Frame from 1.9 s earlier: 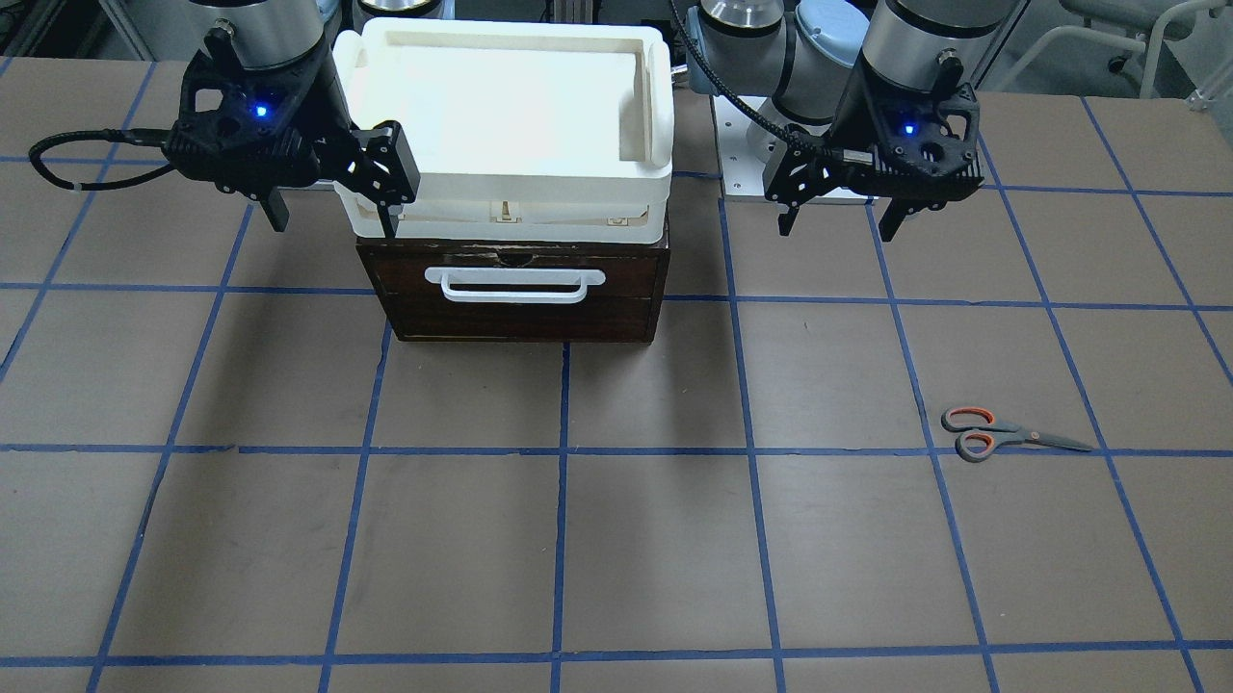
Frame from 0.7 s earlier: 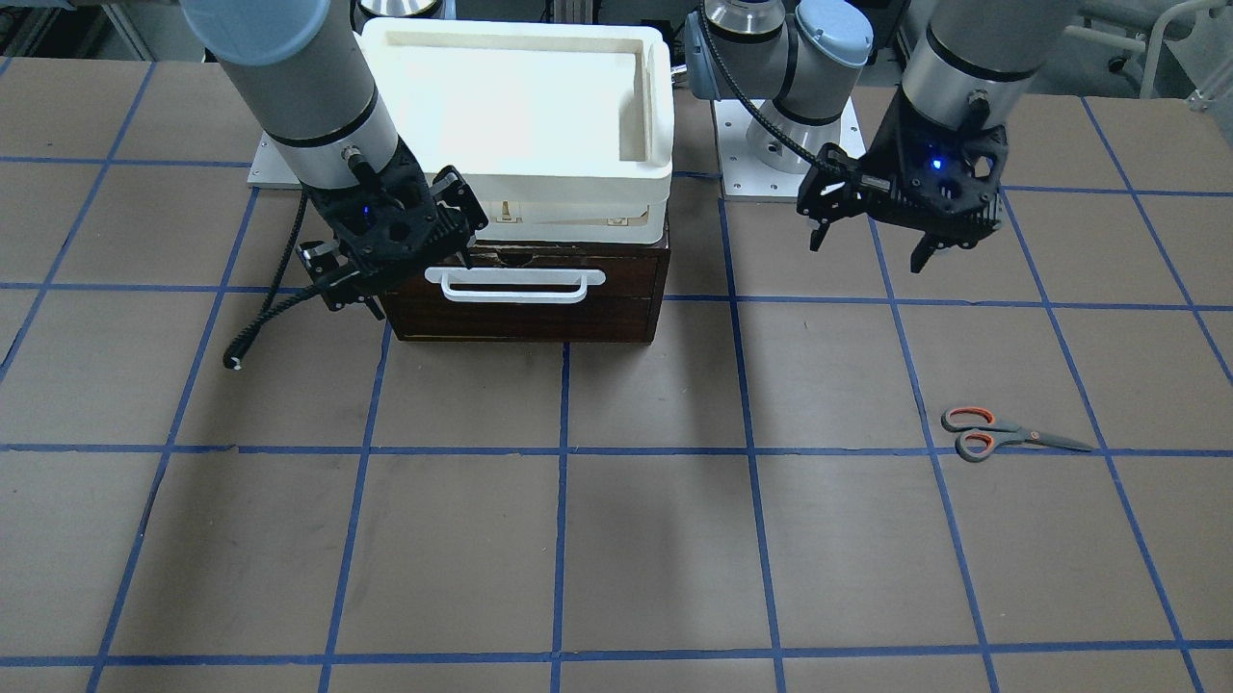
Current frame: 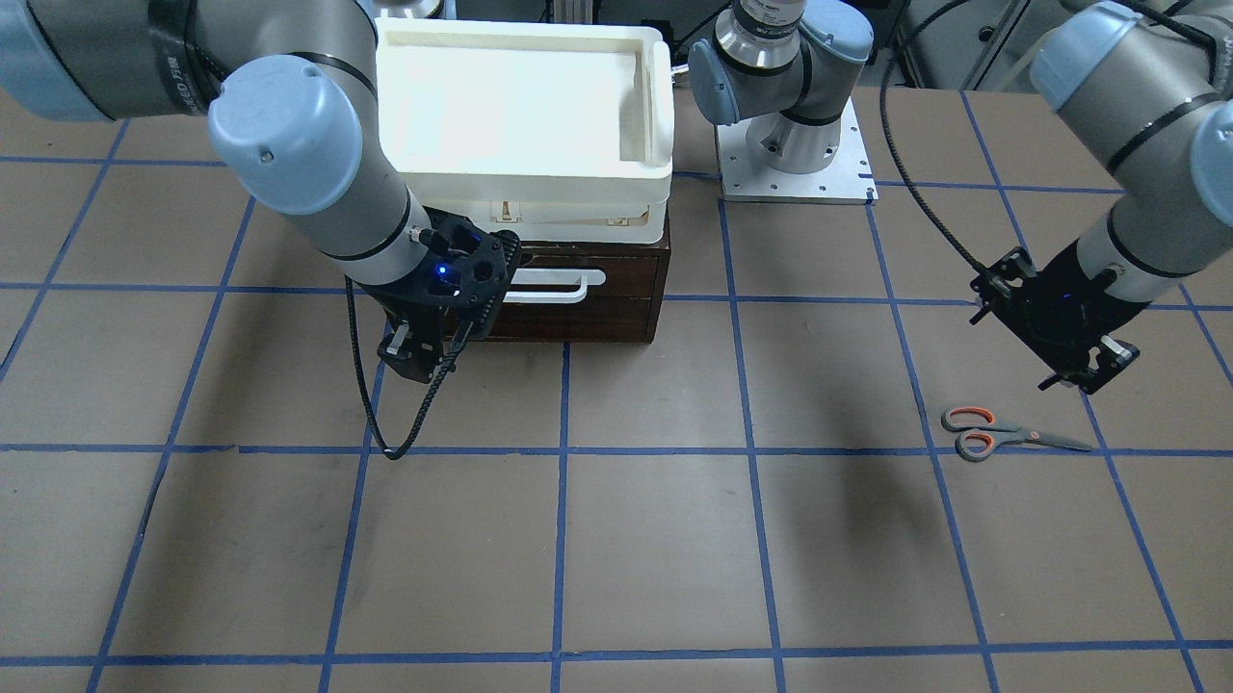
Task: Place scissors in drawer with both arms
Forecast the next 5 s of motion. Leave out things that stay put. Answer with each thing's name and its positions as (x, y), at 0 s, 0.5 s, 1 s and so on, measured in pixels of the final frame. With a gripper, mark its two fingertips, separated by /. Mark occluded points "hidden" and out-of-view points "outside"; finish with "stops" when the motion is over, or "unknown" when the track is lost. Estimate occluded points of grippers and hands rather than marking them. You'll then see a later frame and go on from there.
wooden drawer with white handle: (518, 266) (518, 266) (518, 266) (518, 266) (518, 267) (518, 271) (518, 275) (518, 281) (518, 291) (518, 301) (518, 310)
robot's left gripper: (1034, 382)/(972, 323) (1060, 434)/(1027, 366) (1047, 457)/(1040, 391) (1031, 460)/(1024, 398) (1030, 455)/(1023, 395) (1024, 456)/(1015, 398) (1017, 455)/(1010, 400) (1010, 449)/(1004, 405) (1007, 439)/(1005, 417) (1016, 438)/(1014, 418) (1029, 442)/(1026, 421)
robot's right gripper: (475, 285)/(444, 356) (490, 275)/(481, 348) (504, 272)/(505, 341) (505, 274)/(508, 337) (504, 278)/(508, 336) (501, 289)/(507, 341) (502, 305)/(507, 351) (506, 327)/(511, 372) (508, 349)/(513, 394) (510, 368)/(516, 413) (511, 380)/(518, 426)

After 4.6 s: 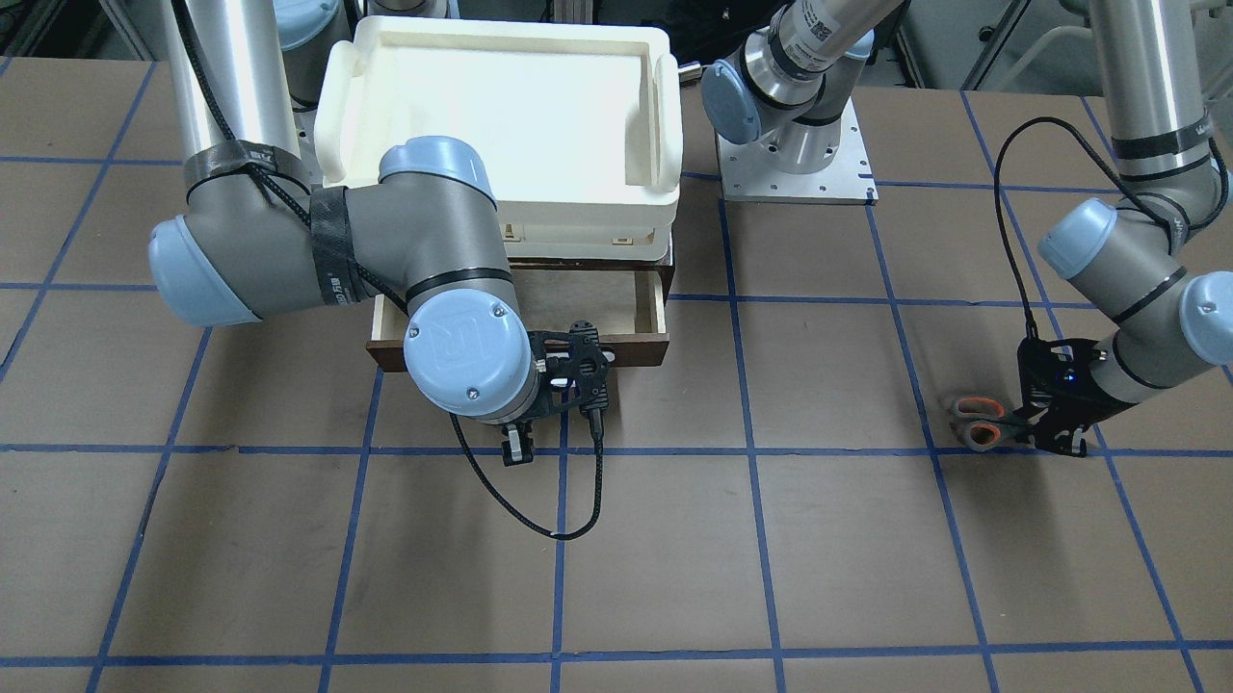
orange and grey scissors: (1013, 427) (1019, 425) (1025, 422) (1030, 420) (1027, 410) (1022, 400) (983, 385) (895, 371) (777, 358) (683, 338) (598, 326)
wooden drawer with white handle: (518, 302) (518, 312) (518, 321) (518, 331) stops
robot's left gripper: (1017, 438)/(1015, 418) (1033, 442)/(1030, 422) (1051, 443)/(1048, 421) (1041, 435)/(1037, 413) (1042, 419)/(1038, 395) (1030, 417)/(1027, 392) (1004, 404)/(1001, 379) (916, 387)/(912, 361) (791, 371)/(787, 345) (690, 347)/(685, 322) (606, 334)/(602, 309)
robot's right gripper: (510, 369)/(516, 415) (511, 382)/(518, 427) (507, 396)/(514, 441) (506, 410)/(512, 456) (504, 421)/(510, 468) (502, 422)/(507, 470) (487, 399)/(490, 454) (416, 279)/(395, 362) (365, 171)/(280, 228) (353, 177)/(243, 187) (356, 179)/(250, 176)

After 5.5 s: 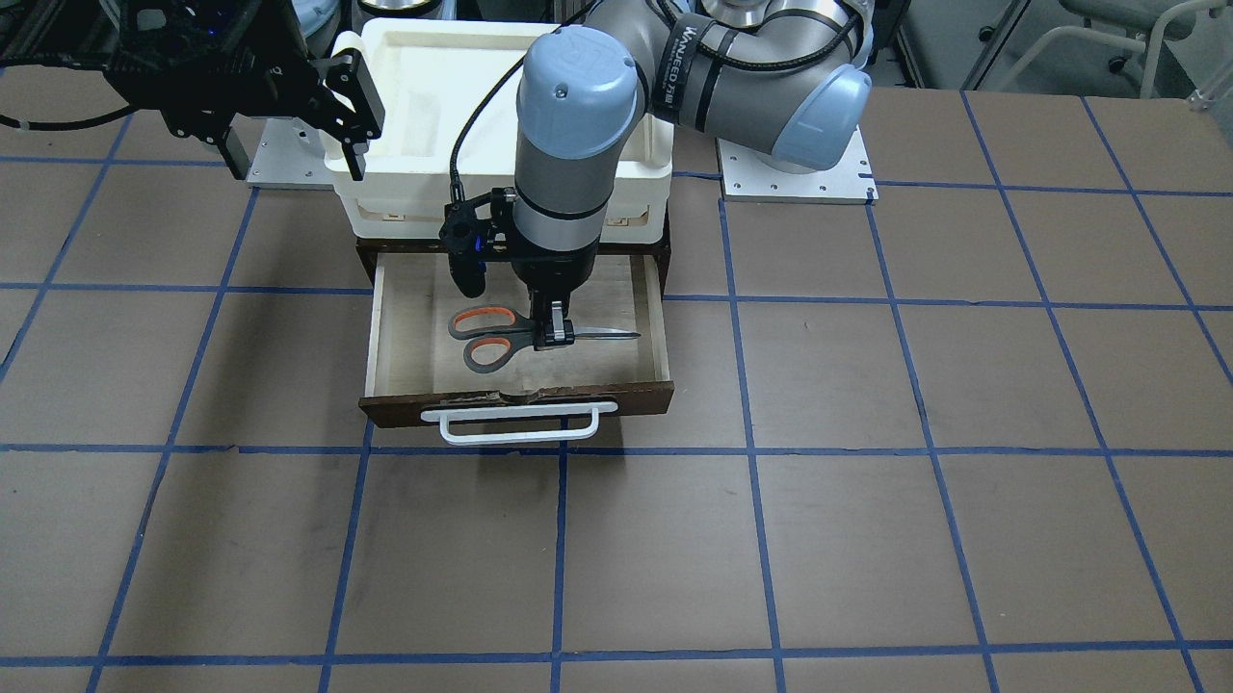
robot's left gripper: (543, 343)/(539, 320) (537, 345)/(534, 323) (537, 351)/(534, 328) (535, 353)/(532, 331) (534, 361)/(530, 326) (535, 362)/(529, 312) (562, 365)/(553, 313) (675, 374)/(648, 320) (782, 337)/(719, 292) (832, 289)/(739, 265) (848, 262)/(754, 252)

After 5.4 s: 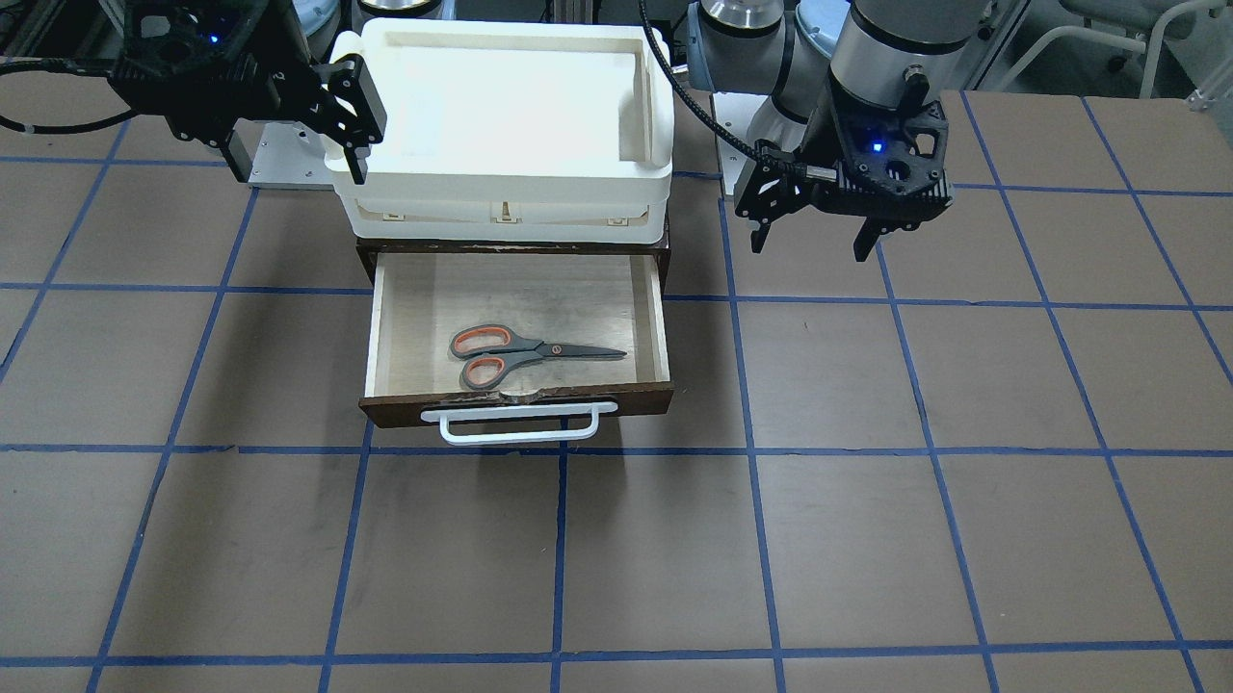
robot's left gripper: (850, 256)/(757, 248) (854, 252)/(762, 245) (845, 261)/(755, 254) (854, 266)/(765, 261) (875, 278)/(783, 275) (889, 283)/(796, 282) (893, 285)/(799, 287) (899, 275)/(804, 280) (898, 272)/(803, 276) (899, 276)/(806, 281) (890, 268)/(798, 274)

